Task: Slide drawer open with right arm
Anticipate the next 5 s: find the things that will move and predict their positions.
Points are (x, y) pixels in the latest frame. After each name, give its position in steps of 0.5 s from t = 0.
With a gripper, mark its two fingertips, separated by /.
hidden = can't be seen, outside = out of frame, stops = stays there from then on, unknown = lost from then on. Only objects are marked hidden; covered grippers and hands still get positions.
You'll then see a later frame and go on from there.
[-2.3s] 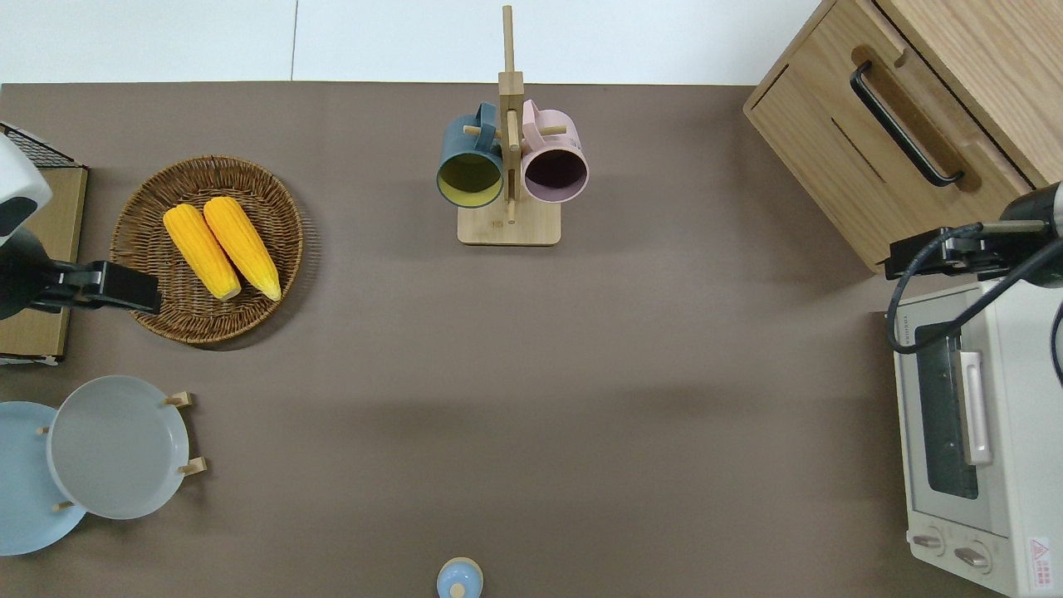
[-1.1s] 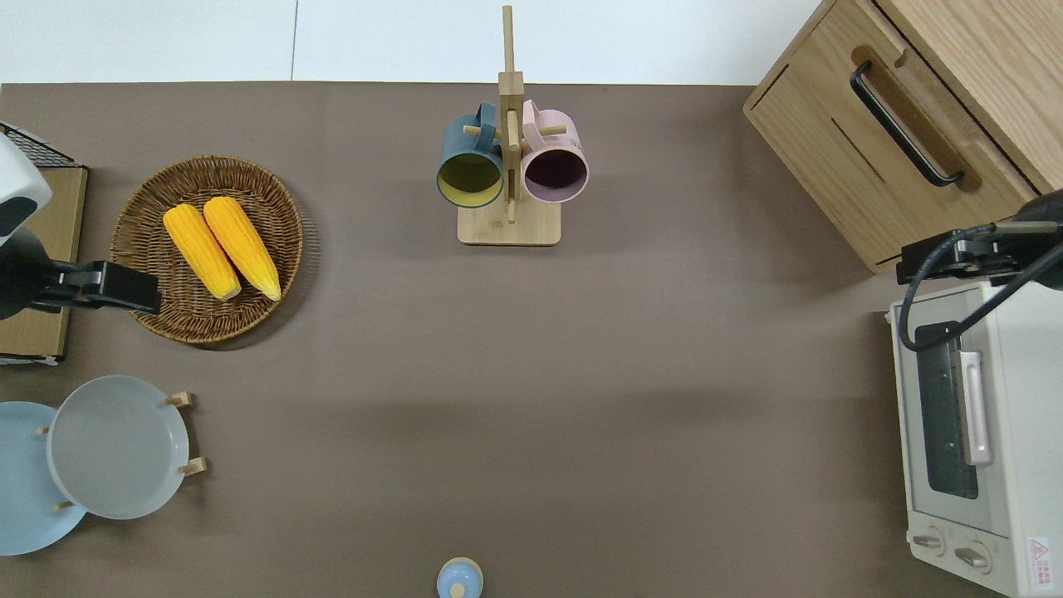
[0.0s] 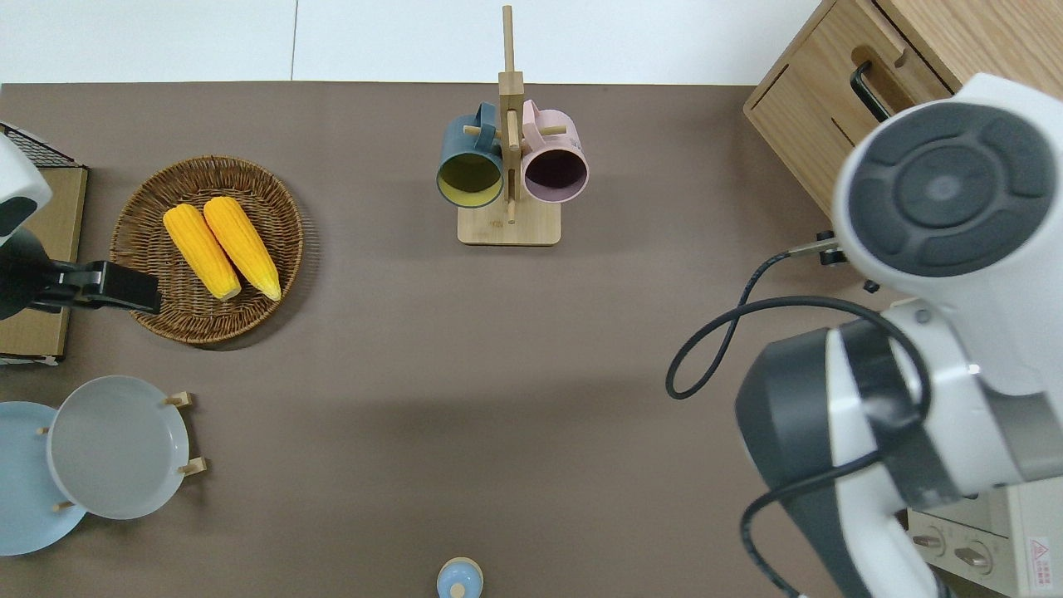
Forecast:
wooden drawer with black handle: (1002, 70) (1002, 70) (1002, 70) (1002, 70) (1002, 70) (1002, 70) (1002, 70) (999, 71) (975, 87) (941, 110) (909, 131)
small green packet: hidden hidden hidden hidden hidden hidden hidden hidden (922, 143) (899, 158) (867, 180)
right gripper: (1017, 216)/(997, 229) (940, 174)/(920, 187) (912, 146)/(895, 159) (915, 134)/(899, 148) (919, 121)/(902, 137) (921, 113)/(906, 129) (919, 123)/(910, 133) (917, 127)/(911, 135) (891, 143)/(885, 151) (855, 167)/(848, 176) (821, 192)/(816, 200)

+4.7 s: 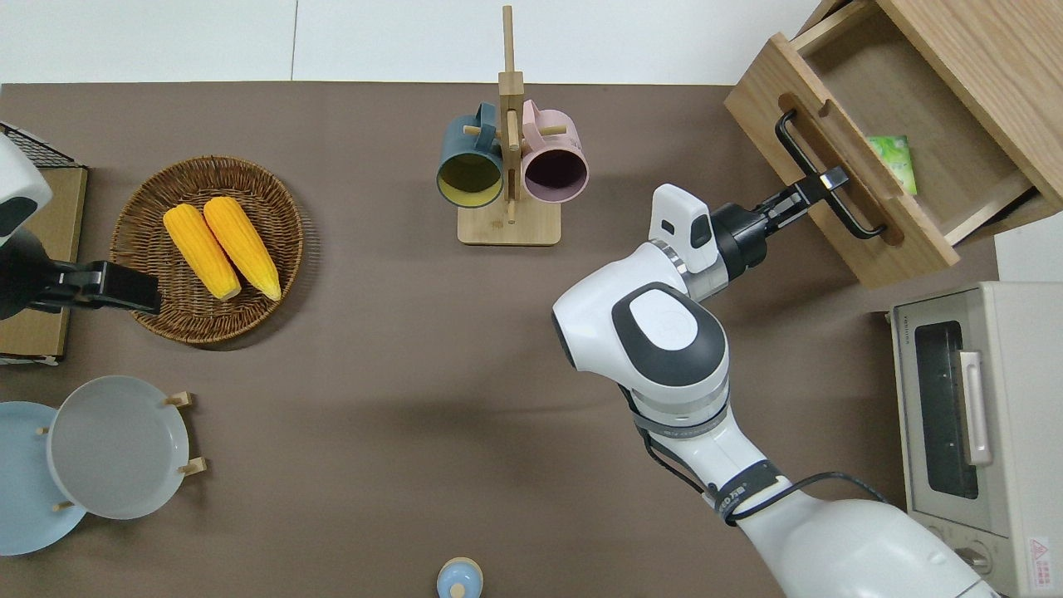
wooden drawer with black handle: (928, 118) (899, 138) (867, 160) (844, 177) (837, 182) stops
small green packet: (887, 166) (857, 186) (827, 210) (804, 226) (797, 233) stops
right gripper: (842, 176)/(835, 184) (811, 199)/(806, 208) (777, 224)/(772, 233) (752, 244)/(747, 251) (744, 250)/(739, 257) (743, 248)/(737, 257) (746, 244)/(734, 259) (734, 255)/(723, 269) (722, 266)/(712, 280) (770, 293)/(755, 307) (925, 311)/(904, 324)

